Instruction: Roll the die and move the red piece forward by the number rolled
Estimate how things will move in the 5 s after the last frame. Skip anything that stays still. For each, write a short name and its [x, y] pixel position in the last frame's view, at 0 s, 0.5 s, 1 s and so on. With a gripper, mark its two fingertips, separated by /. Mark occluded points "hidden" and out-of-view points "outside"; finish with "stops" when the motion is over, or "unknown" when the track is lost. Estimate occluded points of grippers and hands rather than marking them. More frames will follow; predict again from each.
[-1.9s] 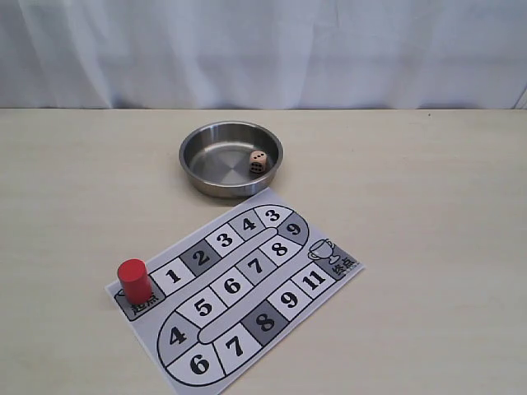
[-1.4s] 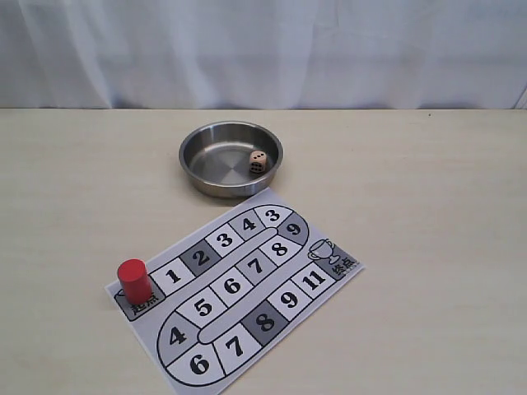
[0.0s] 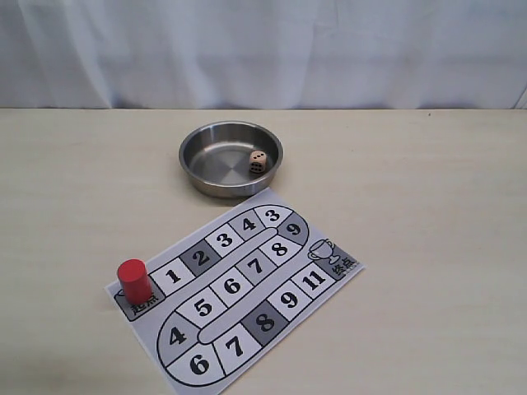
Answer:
black robot gripper: outside outside [190, 132]/[196, 109] [241, 133]/[248, 113] [261, 145]/[267, 130] [264, 160]/[273, 144] [265, 169]/[275, 154] [265, 170]/[277, 157] [264, 168]/[276, 157] [254, 157]/[265, 146] [244, 146]/[254, 135]

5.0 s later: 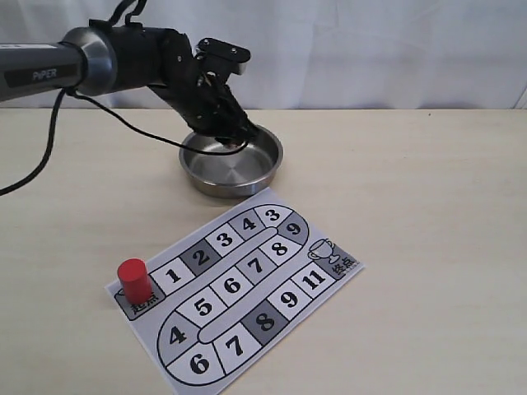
wooden die: hidden hidden hidden [319, 274] [336, 298] stops
black robot gripper: [244, 146]/[254, 135] [204, 190]/[212, 183] [226, 208]/[233, 200] [269, 211]/[266, 185] [273, 222]/[266, 196] [257, 223]/[264, 212] [294, 294]/[304, 283] [341, 329]/[352, 317] [340, 352]/[352, 340] [342, 365]/[353, 352] [341, 365]/[353, 353]

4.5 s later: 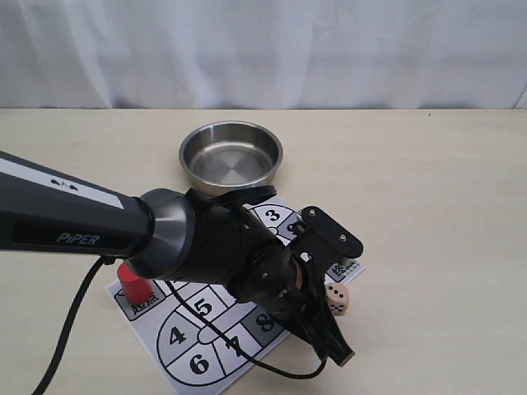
red cylinder game piece: [134, 281] [134, 281] [134, 281] [134, 281] [134, 281] [134, 281] [134, 281] [144, 269] [162, 250] [173, 239] [183, 228]
black robot gripper: [342, 365]/[353, 352] [341, 365]/[353, 353] [302, 337]/[313, 325] [206, 270]/[215, 256] [144, 239]/[157, 221] [139, 267]/[157, 245] [150, 286]/[169, 268] [163, 274]/[180, 261] [180, 257]/[197, 245] [190, 246]/[207, 233] [201, 234]/[218, 221]

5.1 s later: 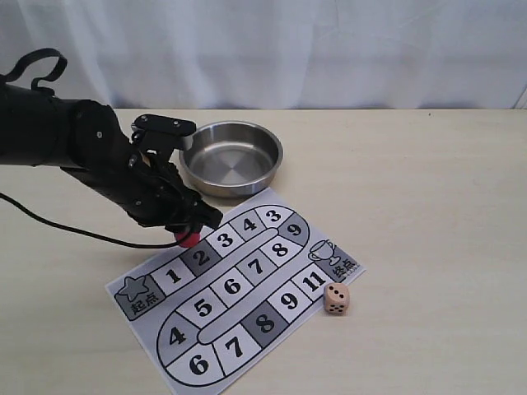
red cylinder game piece: [184, 226] [194, 250] [198, 248] [207, 241] [215, 234] [224, 230] [226, 226] stops
black robot gripper: [203, 231]/[220, 218] [214, 257]/[231, 245] [217, 255]/[233, 244] [226, 249]/[242, 237] [235, 242]/[251, 230] [244, 239]/[260, 226] [246, 237]/[262, 224] [242, 213]/[256, 200] [235, 174]/[246, 160] [207, 136]/[214, 122] [109, 137]/[115, 123]

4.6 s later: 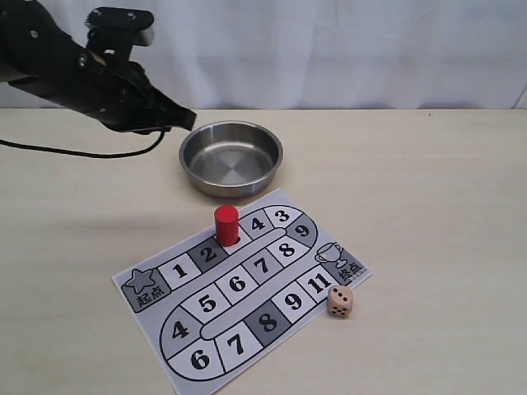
black robot gripper: [189, 129]/[195, 115] [89, 139]/[95, 124] [9, 146]/[14, 132] outside outside outside outside outside outside outside outside

